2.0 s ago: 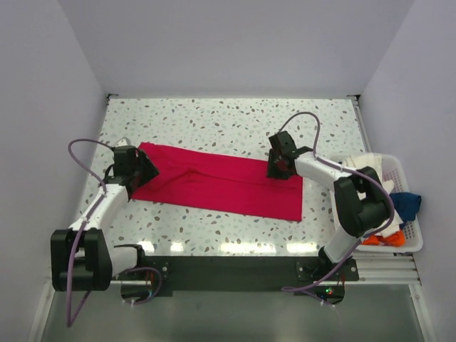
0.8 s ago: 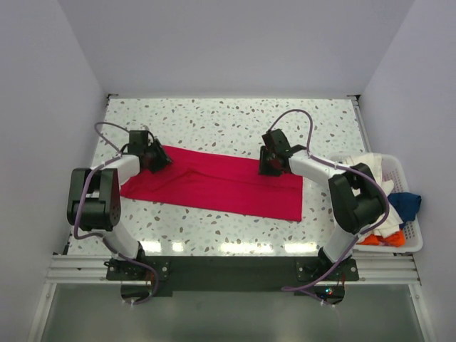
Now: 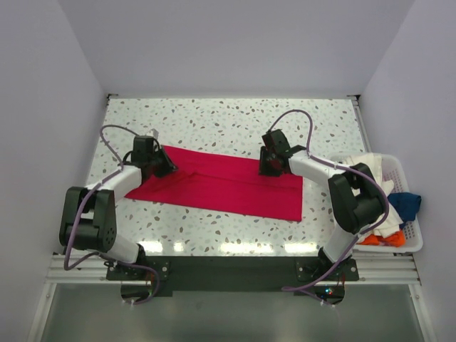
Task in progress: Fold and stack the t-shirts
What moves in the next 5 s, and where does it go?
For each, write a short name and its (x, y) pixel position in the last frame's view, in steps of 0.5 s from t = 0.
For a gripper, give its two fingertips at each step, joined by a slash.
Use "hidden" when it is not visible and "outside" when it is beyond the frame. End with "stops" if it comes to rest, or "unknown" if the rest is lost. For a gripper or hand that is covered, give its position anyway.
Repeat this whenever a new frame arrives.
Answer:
red t-shirt: (214, 182) (216, 182) (218, 182) (217, 179) (205, 177) (198, 173) stops
robot's left gripper: (177, 169)/(178, 168) (180, 183)/(184, 181) (176, 177)/(176, 177) (169, 175)/(169, 175) (169, 143)/(176, 139) (182, 127)/(196, 122) (182, 128)/(193, 123) (195, 190)/(207, 188) (204, 200)/(214, 198) (208, 201)/(217, 200) (210, 203)/(219, 203)
robot's right gripper: (259, 173)/(265, 174) (259, 174)/(265, 174) (260, 173)/(266, 174) (264, 173)/(270, 174) (235, 207)/(241, 207) (219, 204)/(230, 202) (234, 213)/(244, 210) (238, 236)/(247, 231) (231, 236)/(241, 230) (230, 236)/(240, 230) (234, 238)/(243, 232)

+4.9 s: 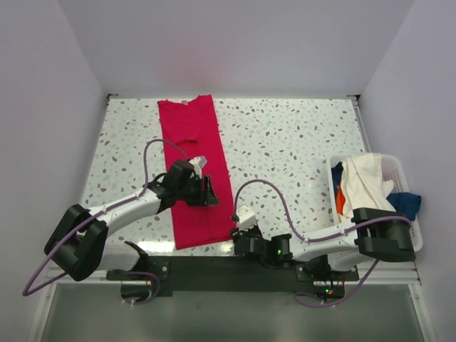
robot's left gripper: (209, 203)/(219, 202) (212, 205)/(221, 205) (216, 208)/(220, 208) (215, 211)/(219, 211) (209, 214)/(218, 214) (213, 224)/(222, 225) (213, 228)/(222, 230) (212, 233)/(221, 234) (215, 234)/(222, 235) (216, 234)/(223, 235) (219, 233)/(220, 233)
robot's right gripper: (234, 238)/(243, 232) (232, 237)/(241, 231) (239, 232)/(244, 229) (242, 236)/(244, 235) (245, 239)/(247, 238) (240, 229)/(246, 226) (240, 224)/(246, 222) stops

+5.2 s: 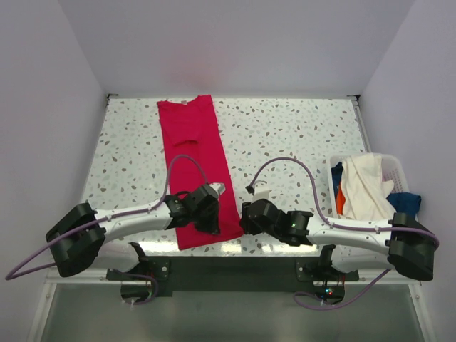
red t-shirt: (199, 174) (199, 174) (199, 174) (199, 174) (199, 174) (199, 174) (199, 174) (203, 174) (210, 175) (214, 176) (214, 175)
robot's left gripper: (220, 231)/(220, 231) (218, 232)/(218, 232) (216, 234)/(216, 234) (215, 235)/(215, 235) (205, 223)/(215, 222) (166, 166)/(175, 159) (164, 141)/(177, 133) (175, 130)/(188, 127) (200, 129)/(213, 126) (192, 125)/(206, 120) (174, 152)/(187, 147)
robot's right gripper: (240, 223)/(245, 222) (239, 227)/(245, 225) (238, 229)/(244, 227) (240, 231)/(244, 230) (241, 230)/(251, 227) (220, 163)/(232, 161) (218, 163)/(228, 161) (228, 166)/(239, 165) (249, 161)/(260, 161) (246, 148)/(257, 149) (240, 136)/(250, 137)

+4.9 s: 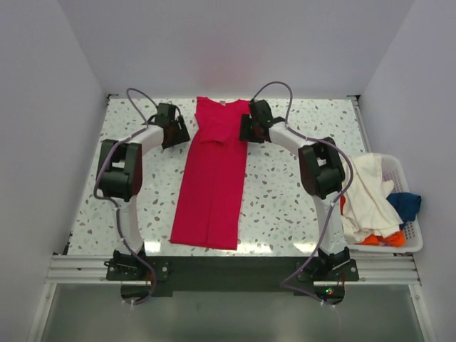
red t-shirt: (214, 175) (214, 175) (216, 175) (217, 175) (218, 175) (219, 173) (219, 173) (219, 173) (220, 173) (223, 175) (224, 177)
robot's left gripper: (174, 144)/(188, 138) (175, 182)/(186, 179) (192, 196)/(198, 195) (191, 199)/(200, 197) (185, 209)/(192, 207) (193, 206)/(199, 205) (190, 208)/(200, 206) (184, 222)/(193, 219) (188, 229)/(196, 226) (196, 238)/(203, 235) (191, 245)/(201, 241)
robot's right gripper: (240, 138)/(251, 139) (241, 127)/(251, 128) (241, 120)/(251, 121) (241, 117)/(253, 117) (245, 117)/(251, 117) (246, 113)/(248, 114) (242, 112)/(257, 114) (254, 167)/(266, 169) (254, 222)/(263, 223) (250, 235)/(259, 236) (259, 243)/(268, 244)

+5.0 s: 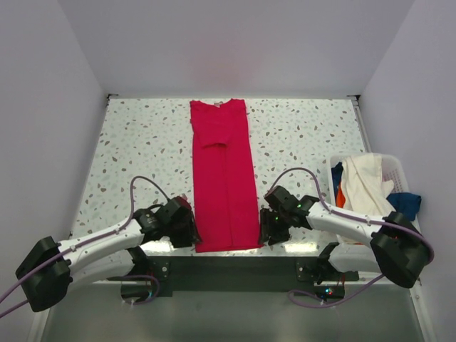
red t-shirt: (224, 177) (224, 177) (224, 177) (224, 169) (222, 157) (222, 151) (222, 149) stops
robot's left gripper: (192, 244)/(201, 241) (193, 247)/(199, 245) (197, 249)/(200, 249) (205, 222)/(206, 222) (208, 185)/(208, 185) (206, 172)/(206, 172) (201, 161)/(202, 161) (201, 157)/(201, 157) (200, 154)/(201, 154) (190, 145)/(199, 141) (211, 152)/(212, 152)
robot's right gripper: (259, 243)/(268, 244) (258, 243)/(264, 244) (259, 244)/(261, 244) (252, 220)/(252, 220) (244, 183)/(244, 183) (241, 166)/(242, 166) (242, 152)/(243, 152) (246, 152)/(246, 152) (244, 146)/(245, 146) (244, 137)/(255, 140) (225, 146)/(233, 146)

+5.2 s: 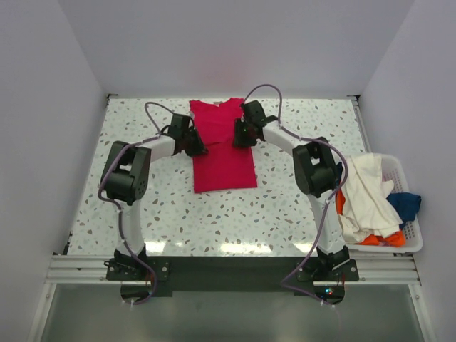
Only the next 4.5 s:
red t-shirt: (222, 146) (225, 143) (225, 143) (227, 145) (229, 146) (229, 146) (227, 151) (226, 166) (232, 180) (232, 180)
robot's left gripper: (207, 151)/(208, 151) (204, 149)/(204, 149) (206, 147)/(210, 145) (216, 177)/(219, 176) (211, 184)/(214, 183) (217, 177)/(219, 175) (230, 167)/(233, 166) (225, 190)/(227, 189) (223, 189)/(226, 188) (233, 183)/(236, 183)
robot's right gripper: (234, 144)/(241, 145) (241, 140)/(248, 141) (248, 141)/(255, 144) (245, 163)/(251, 166) (252, 168)/(258, 171) (238, 174)/(245, 175) (243, 182)/(251, 182) (246, 203)/(254, 203) (255, 203)/(263, 204) (260, 180)/(262, 180)

